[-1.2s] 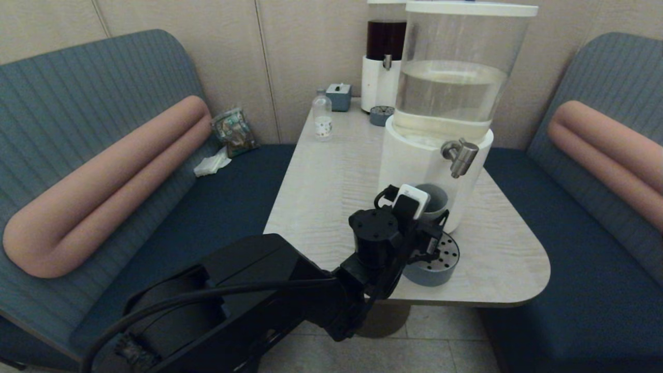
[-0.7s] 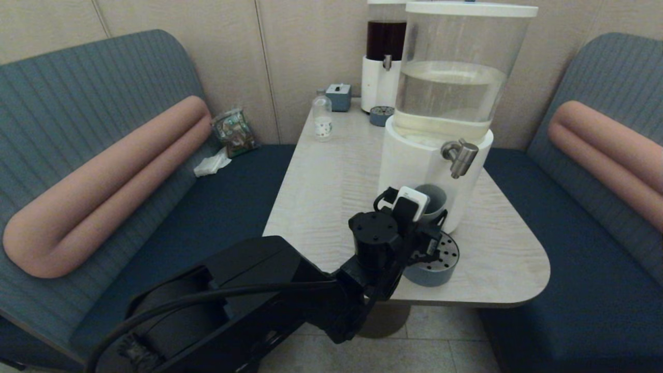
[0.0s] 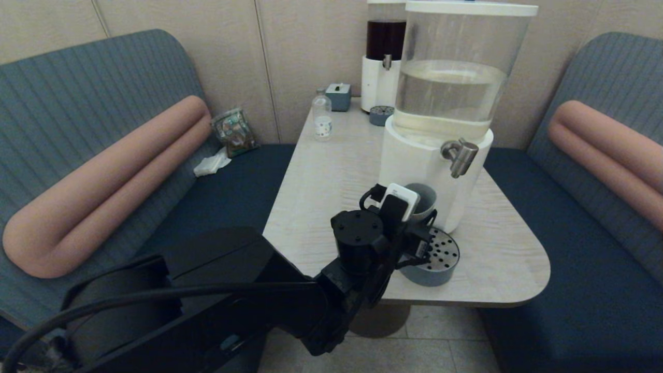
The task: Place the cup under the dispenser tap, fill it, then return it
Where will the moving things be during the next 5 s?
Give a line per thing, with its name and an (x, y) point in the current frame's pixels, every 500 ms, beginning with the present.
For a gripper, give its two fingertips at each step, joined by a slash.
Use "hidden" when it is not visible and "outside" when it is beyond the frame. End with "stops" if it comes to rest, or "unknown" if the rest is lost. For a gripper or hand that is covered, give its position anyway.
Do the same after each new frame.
grey cup: (415, 216) (404, 215) (380, 213) (356, 211) (331, 209) (322, 206) stops
robot's left gripper: (403, 196)/(432, 209) (392, 195)/(422, 209) (371, 194)/(400, 207) (340, 187)/(367, 197) (322, 191)/(346, 198) (311, 186)/(335, 193) (312, 191)/(335, 197) (306, 190)/(337, 197) (301, 188)/(339, 197) (298, 176)/(340, 185) (292, 153)/(338, 162)

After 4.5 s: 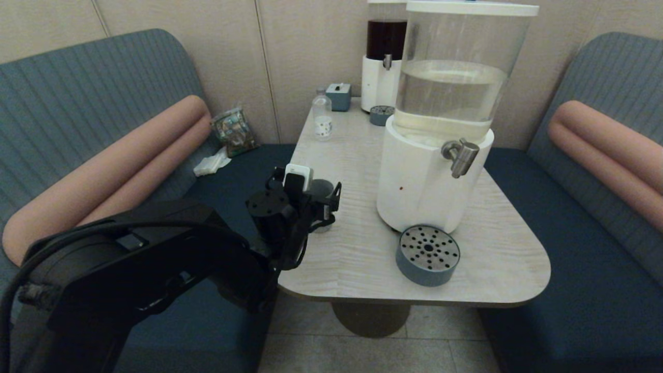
robot's left gripper: (298, 175)/(340, 184) (291, 152)/(338, 160) (281, 118)/(318, 124) (229, 75)/(230, 76) (67, 15)/(69, 15) outside outside outside outside outside outside

